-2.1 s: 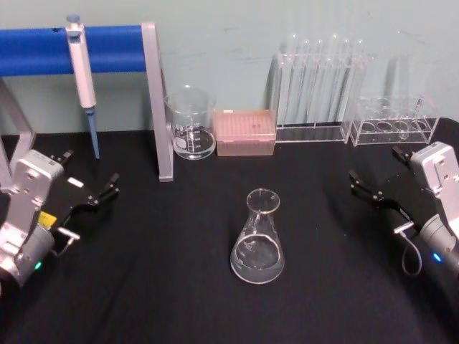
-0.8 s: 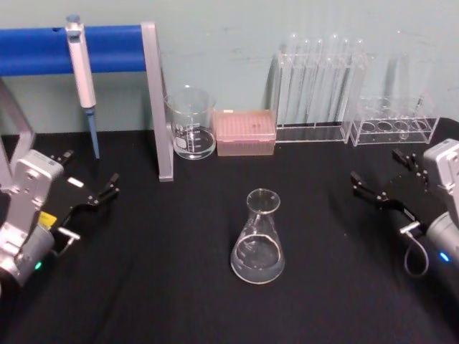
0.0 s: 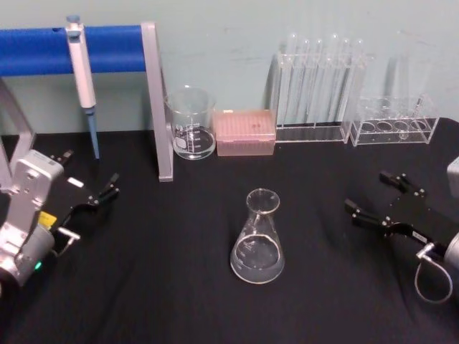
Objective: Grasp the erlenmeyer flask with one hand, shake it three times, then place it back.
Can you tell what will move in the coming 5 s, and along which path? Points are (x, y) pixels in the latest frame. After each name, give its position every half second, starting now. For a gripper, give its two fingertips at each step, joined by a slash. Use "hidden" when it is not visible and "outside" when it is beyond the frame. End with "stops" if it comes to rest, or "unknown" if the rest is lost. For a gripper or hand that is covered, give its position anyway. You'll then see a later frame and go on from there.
robot's right gripper: (352, 203)/(386, 176) (331, 219)/(358, 185) (312, 231)/(333, 193) (297, 240)/(314, 199) (278, 245)/(291, 202) (266, 238)/(281, 198) (255, 236)/(269, 196) (252, 235)/(267, 195) (248, 234)/(262, 195) stops

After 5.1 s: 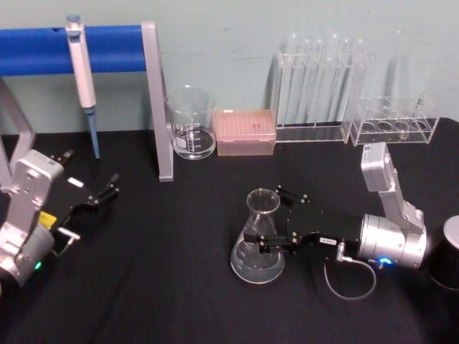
glass erlenmeyer flask: (258, 241) (258, 241) (258, 241) (259, 237) (262, 228) (283, 178) (285, 172) (288, 166) (239, 192) (223, 203) (286, 162)
robot's right gripper: (247, 233)/(262, 194) (248, 231)/(260, 196) (250, 222)/(257, 204) (250, 222)/(257, 204) (255, 208)/(262, 191) (278, 156)/(291, 141) (311, 128)/(328, 117) (287, 139)/(301, 125) (220, 181)/(228, 159) (212, 189)/(218, 166) (285, 131)/(301, 117)

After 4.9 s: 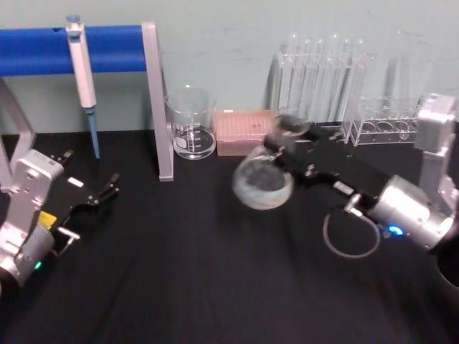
glass erlenmeyer flask: (271, 166) (347, 145) (312, 161) (246, 187) (240, 189) (292, 166) (346, 152) (312, 169) (257, 196) (251, 207) (253, 221)
robot's right gripper: (269, 138)/(283, 123) (345, 120)/(366, 110) (308, 132)/(326, 120) (233, 167)/(246, 148) (226, 170)/(237, 151) (290, 136)/(306, 122) (356, 124)/(376, 114) (307, 141)/(323, 127) (248, 174)/(259, 156) (245, 185)/(255, 167) (246, 200)/(255, 183)

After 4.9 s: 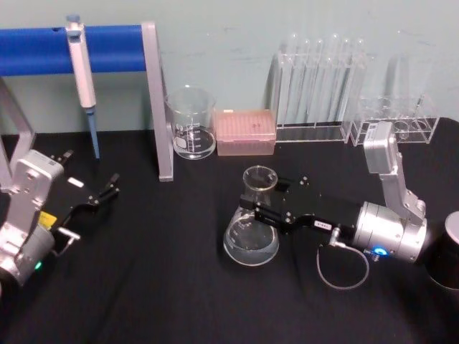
glass erlenmeyer flask: (253, 220) (253, 226) (252, 232) (252, 236) stops
robot's right gripper: (246, 198)/(255, 181) (245, 206)/(254, 189) (243, 212)/(252, 195) (242, 215)/(251, 198) (241, 216)/(250, 200) (241, 217)/(250, 201) (240, 221)/(250, 201) (237, 228)/(255, 194) (237, 228)/(255, 193) (239, 229)/(257, 194) (252, 241)/(269, 205)

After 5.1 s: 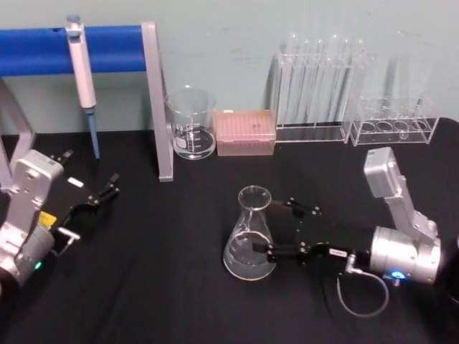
robot's right gripper: (257, 243)/(275, 207) (296, 216)/(321, 185) (331, 151)/(371, 135) (337, 160)/(377, 153) (329, 182)/(368, 175) stops

